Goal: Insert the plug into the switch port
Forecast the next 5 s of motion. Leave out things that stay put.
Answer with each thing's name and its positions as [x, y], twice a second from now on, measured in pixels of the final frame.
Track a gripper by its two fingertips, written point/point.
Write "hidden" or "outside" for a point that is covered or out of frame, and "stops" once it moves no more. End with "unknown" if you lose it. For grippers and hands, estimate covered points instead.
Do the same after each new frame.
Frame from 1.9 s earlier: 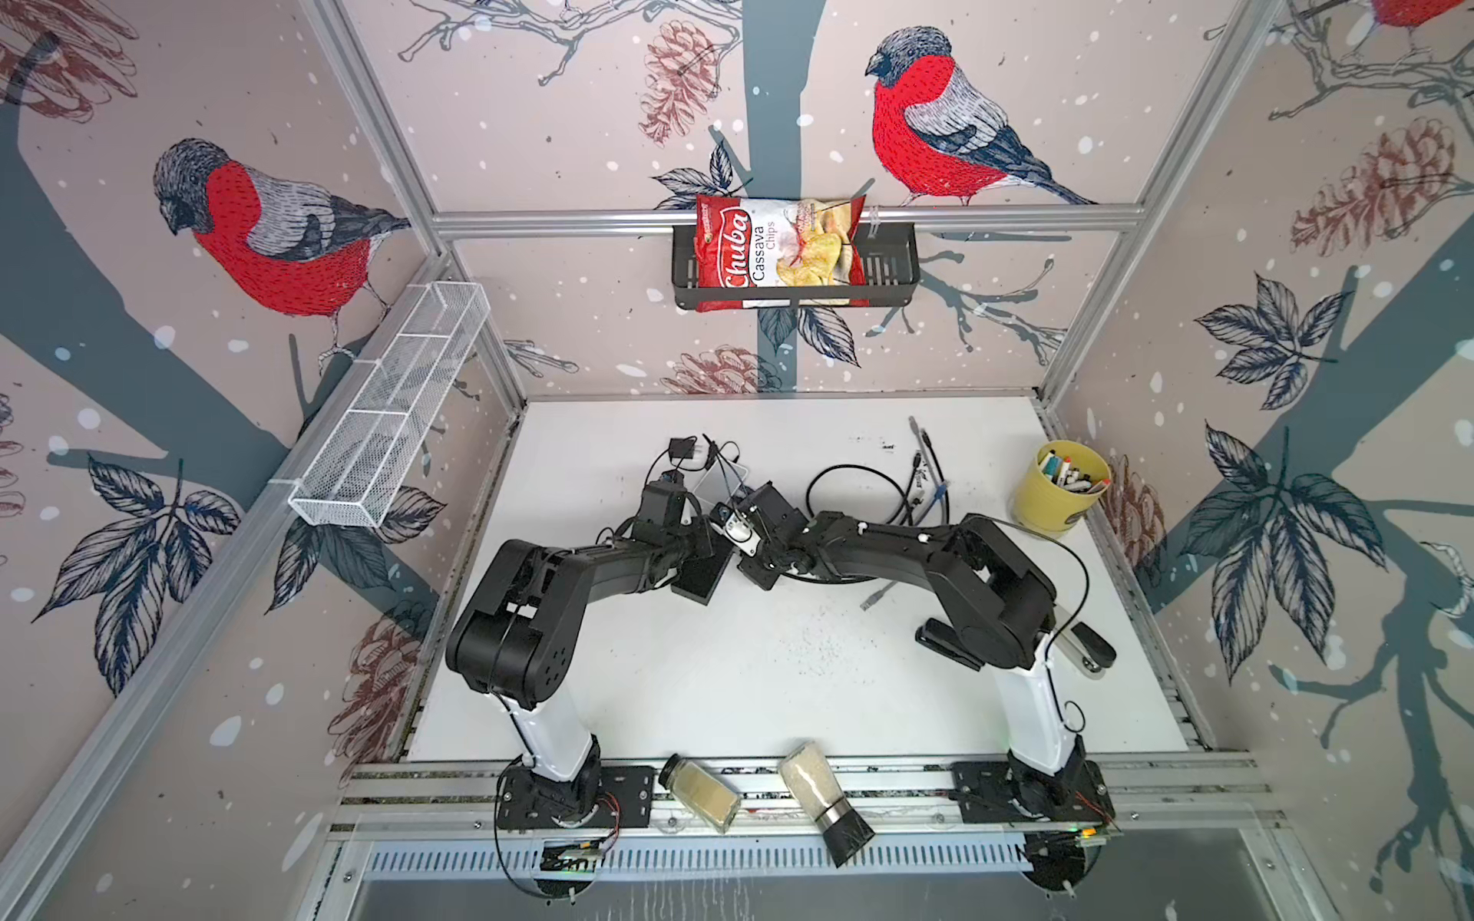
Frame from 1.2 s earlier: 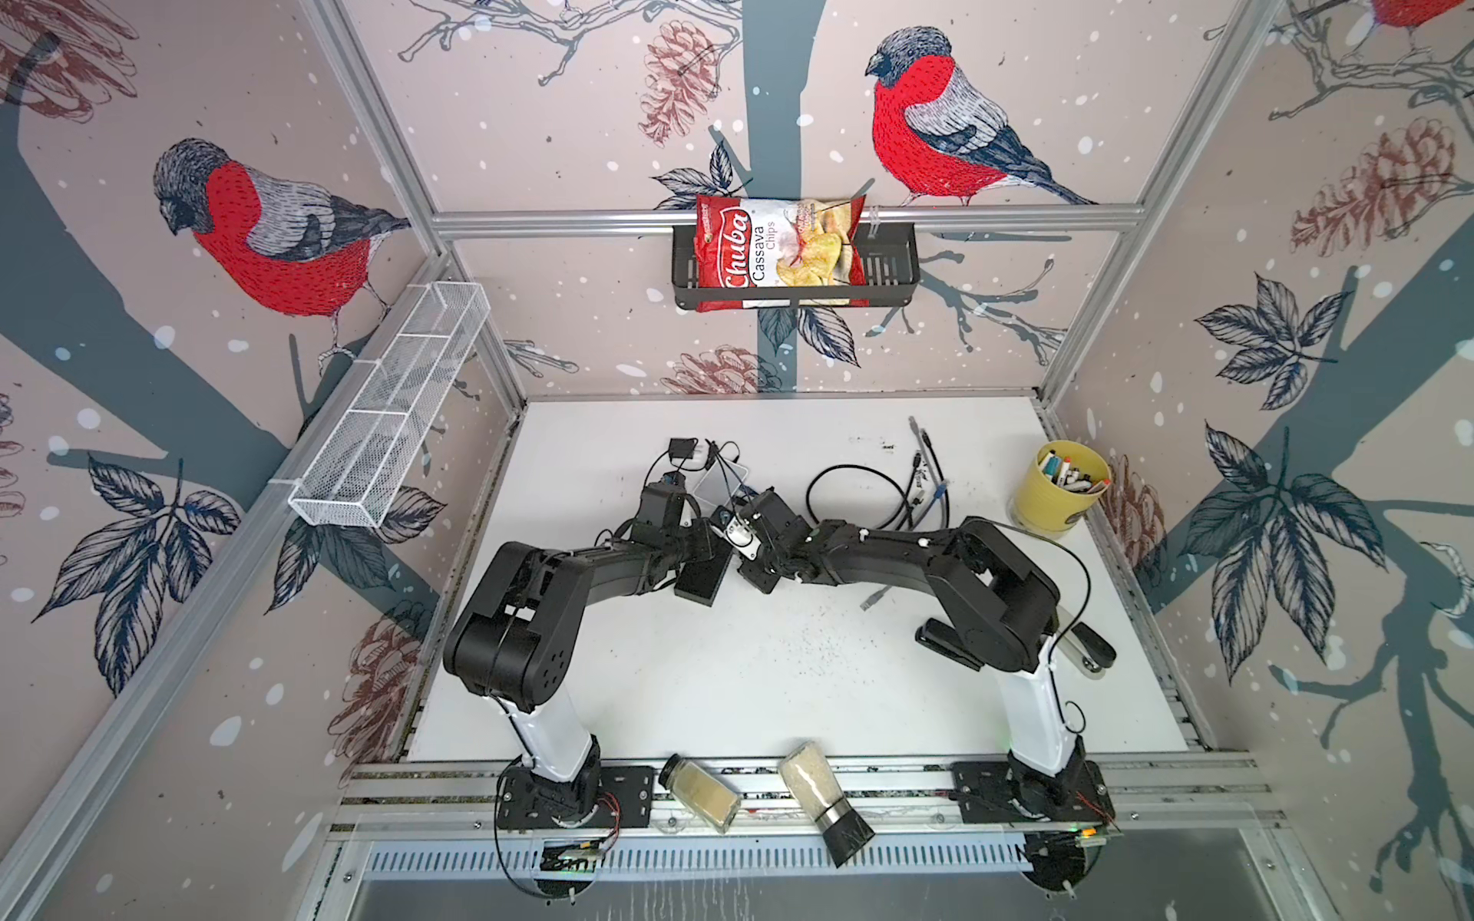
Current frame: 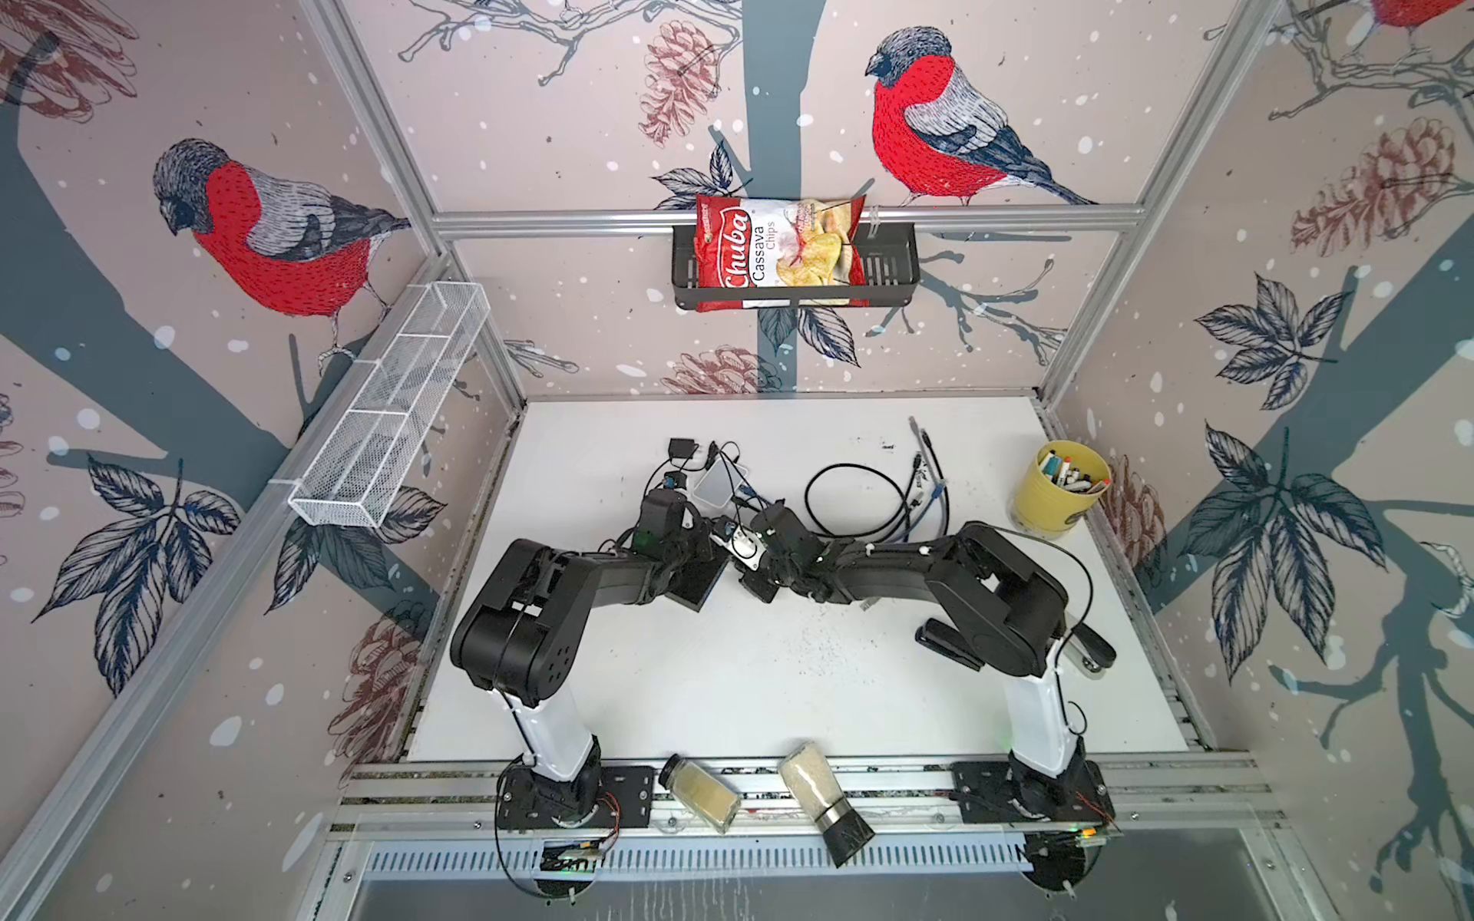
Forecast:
robot's left gripper: [706, 532]/[723, 531] [706, 529]/[722, 528] [706, 527]/[721, 526] [725, 525]/[739, 525] [741, 534]/[756, 536] [734, 515]/[751, 515] [700, 530]/[724, 525] [686, 544]/[710, 537] [688, 545]/[712, 539] [695, 554]/[712, 550] [700, 550]/[717, 549]

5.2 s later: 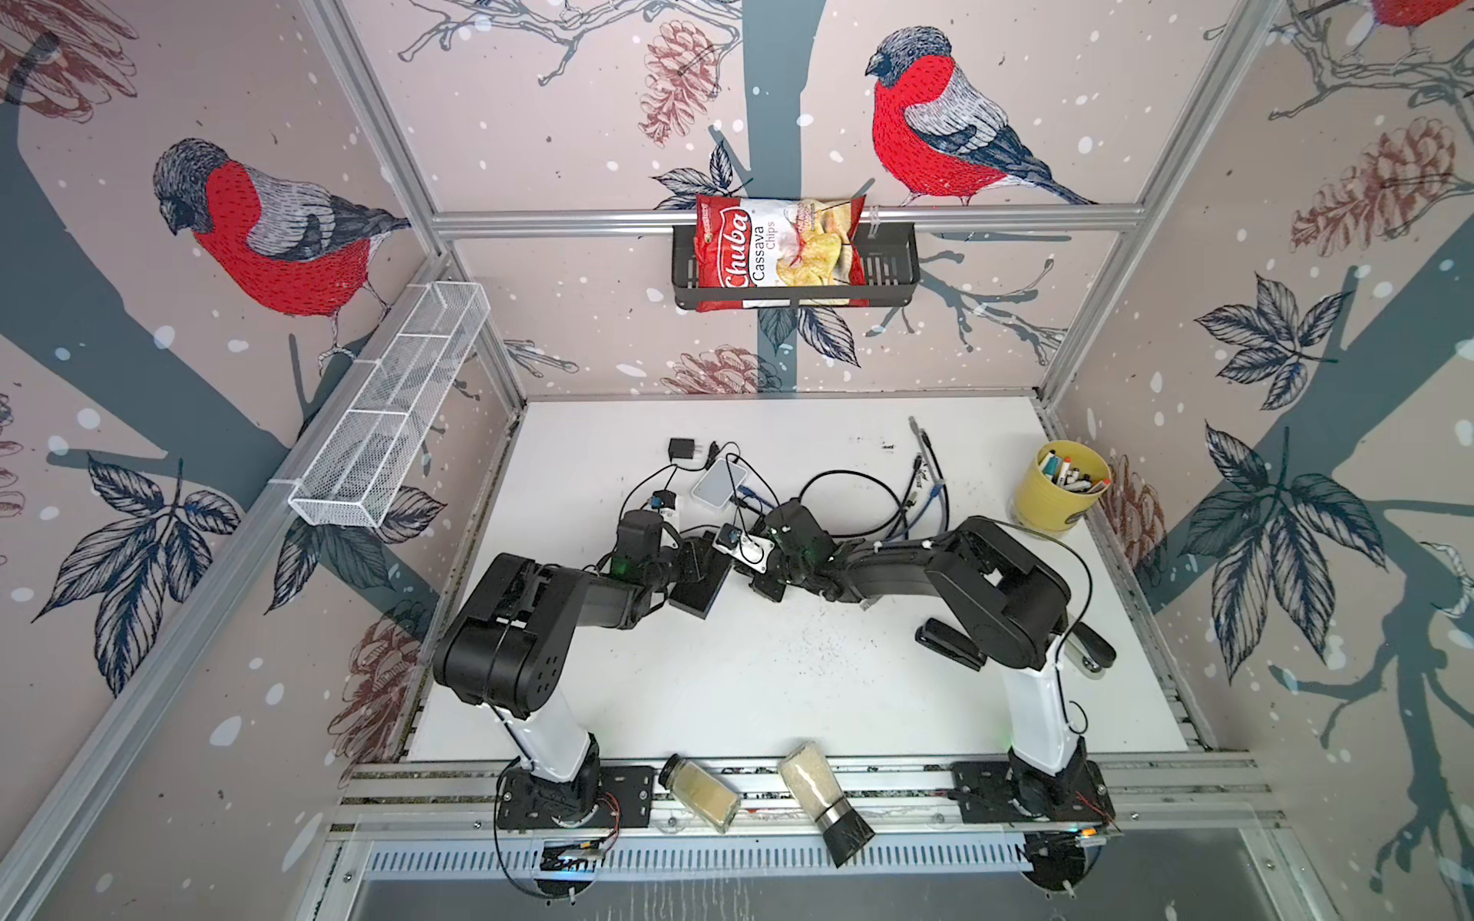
robot's right gripper: [736, 570]/[738, 564] [734, 565]/[737, 560] [734, 563]/[737, 557] [733, 569]/[738, 557] [735, 580]/[752, 543] [752, 574]/[774, 528] [788, 521]/[827, 484] [798, 516]/[839, 490] [851, 516]/[901, 516] [865, 551]/[889, 542] [839, 578]/[856, 560]

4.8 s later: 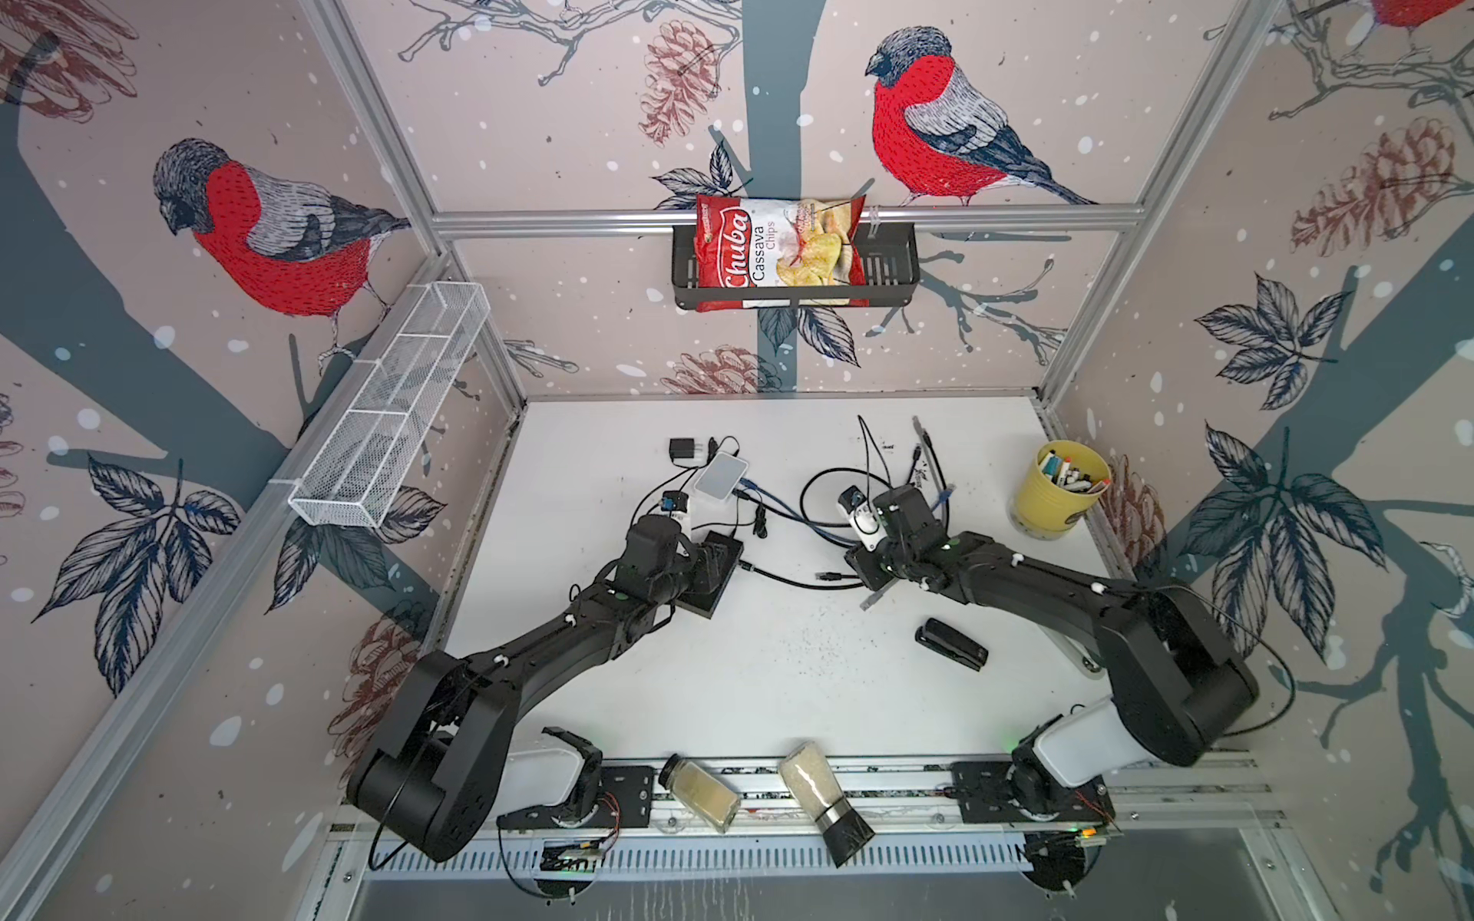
robot's right gripper: [847, 559]/[868, 544] [835, 591]/[851, 571] [829, 583]/[840, 567] [833, 572]/[845, 556] [830, 576]/[840, 564] [832, 566]/[843, 552] [831, 573]/[840, 562] [829, 567]/[838, 555] [828, 566]/[838, 555] [824, 564]/[827, 560] [818, 571]/[819, 568]

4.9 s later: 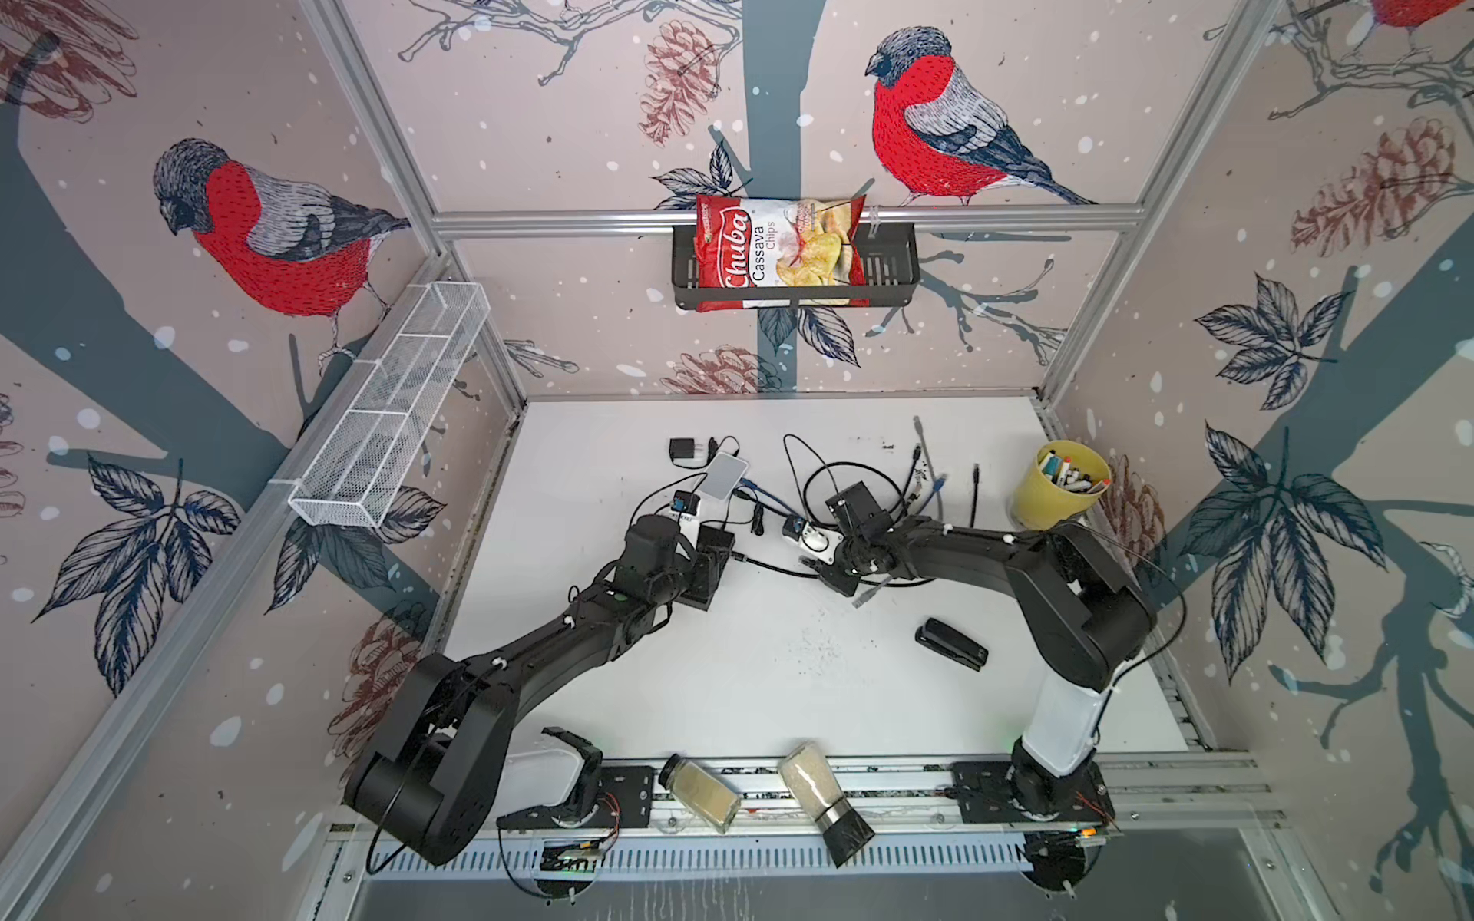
robot's left gripper: [703, 547]/[728, 553] [716, 543]/[739, 563] [751, 560]/[762, 587] [755, 559]/[764, 586] [760, 561]/[768, 586] [763, 548]/[772, 576] [774, 555]/[780, 579] [778, 567]/[779, 572] stops
robot's right gripper: [818, 568]/[820, 565] [810, 560]/[811, 557] [790, 567]/[792, 563] [793, 576]/[793, 573] stops

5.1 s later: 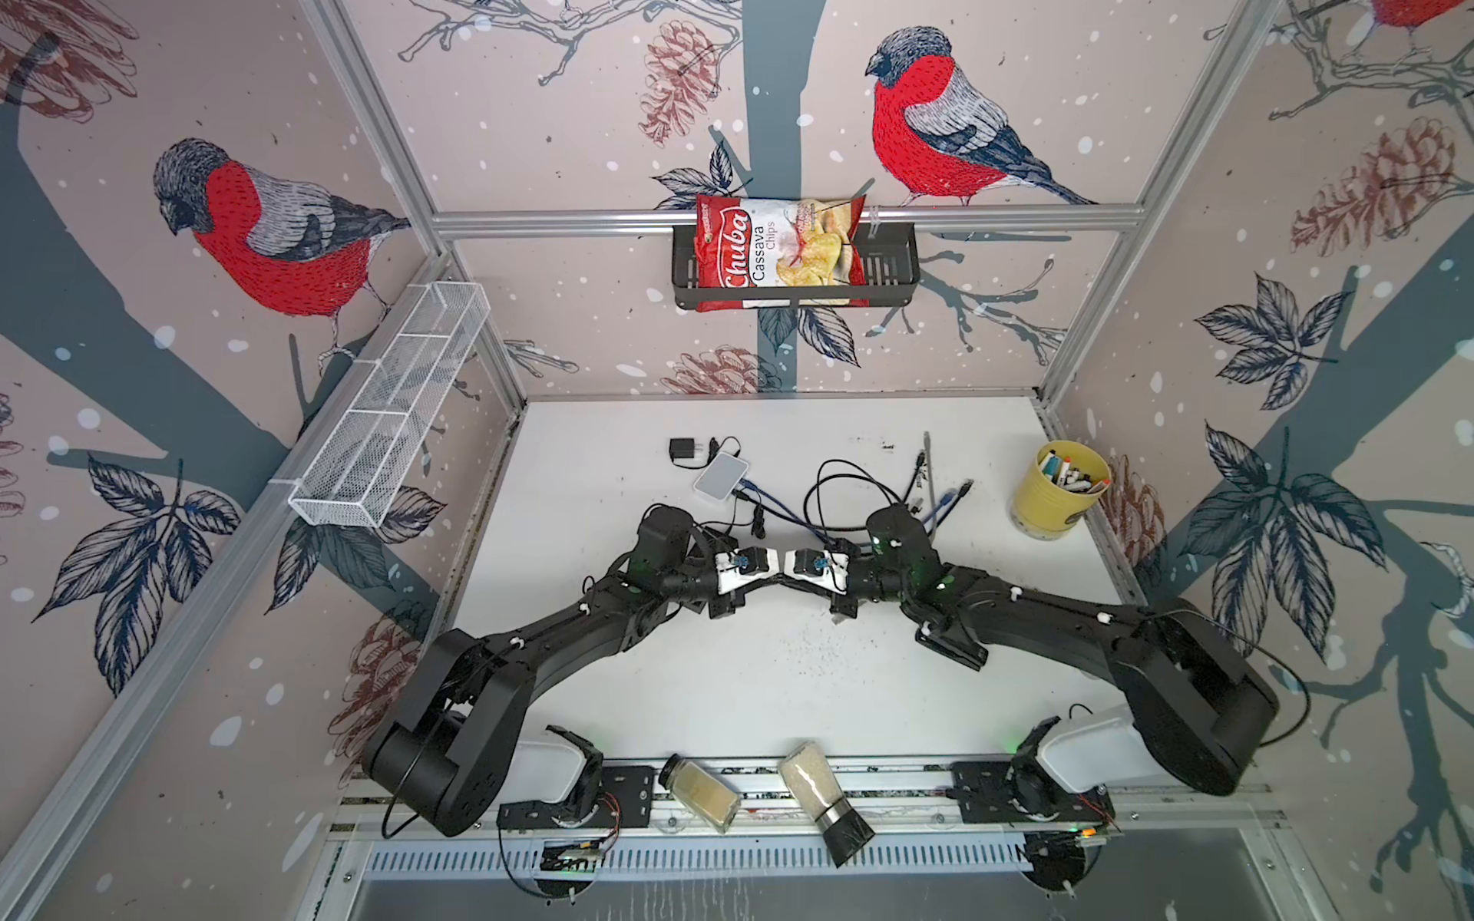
robot's left gripper: [778, 572]/[779, 579] [776, 571]/[776, 578] [775, 571]/[776, 577] [775, 570]/[776, 577] [764, 545]/[771, 564] [698, 514]/[730, 527] [663, 542]/[696, 540] [681, 547]/[709, 545] stops
robot's right gripper: [787, 581]/[789, 572] [785, 582]/[786, 570] [786, 579]/[788, 565] [785, 578]/[785, 569] [787, 569]/[788, 564] [778, 568]/[779, 563] [760, 594]/[762, 589] [746, 594]/[748, 589] [740, 586]/[743, 581] stops

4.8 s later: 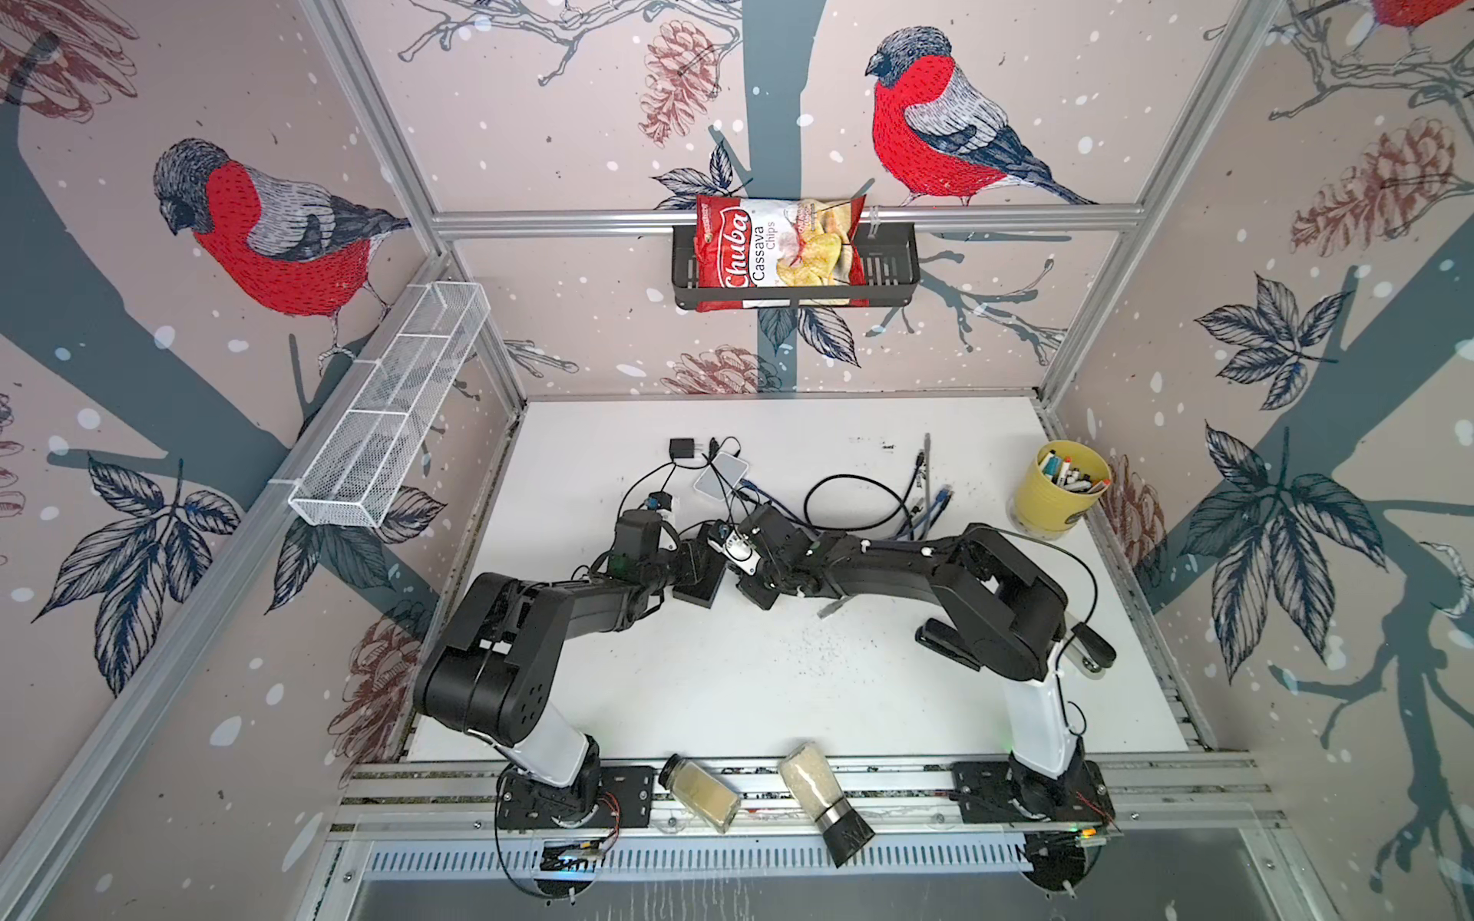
robot's left gripper: [692, 552]/[711, 550] [690, 554]/[709, 553] [689, 552]/[710, 552] [689, 555]/[710, 556] [694, 558]/[713, 559] [695, 561]/[714, 562] [702, 560]/[719, 561] [699, 556]/[717, 557] [693, 549]/[719, 549] [674, 536]/[719, 533] [669, 521]/[715, 519]

